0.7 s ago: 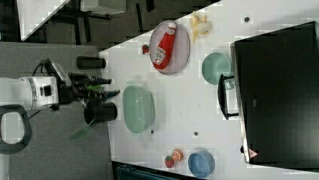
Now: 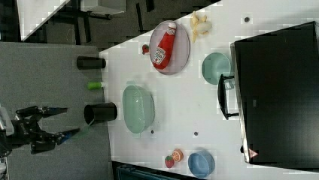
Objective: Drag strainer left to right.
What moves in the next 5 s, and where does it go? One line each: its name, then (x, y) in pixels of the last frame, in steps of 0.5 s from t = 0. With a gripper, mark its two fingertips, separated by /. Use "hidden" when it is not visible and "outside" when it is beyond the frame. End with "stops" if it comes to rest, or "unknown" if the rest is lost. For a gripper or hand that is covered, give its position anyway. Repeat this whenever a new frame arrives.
green oval strainer: (138, 109) (138, 109) (138, 109) (138, 109) (138, 109) (139, 109) (140, 109) (145, 107) (156, 105) (167, 103) (176, 104)
black robot gripper: (67, 109)/(80, 130) (84, 108)/(93, 128) (101, 107)/(106, 126) (119, 106)/(122, 124) (139, 105)/(141, 122) (143, 102)/(145, 120) (144, 99)/(146, 118) (150, 96)/(151, 116) (162, 92)/(163, 114) (173, 89)/(175, 111) (184, 89)/(186, 112)

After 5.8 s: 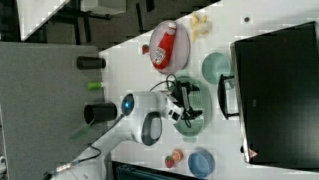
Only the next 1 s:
black robot gripper: (200, 89)/(202, 112) (157, 95)/(166, 115) (118, 101)/(132, 118)

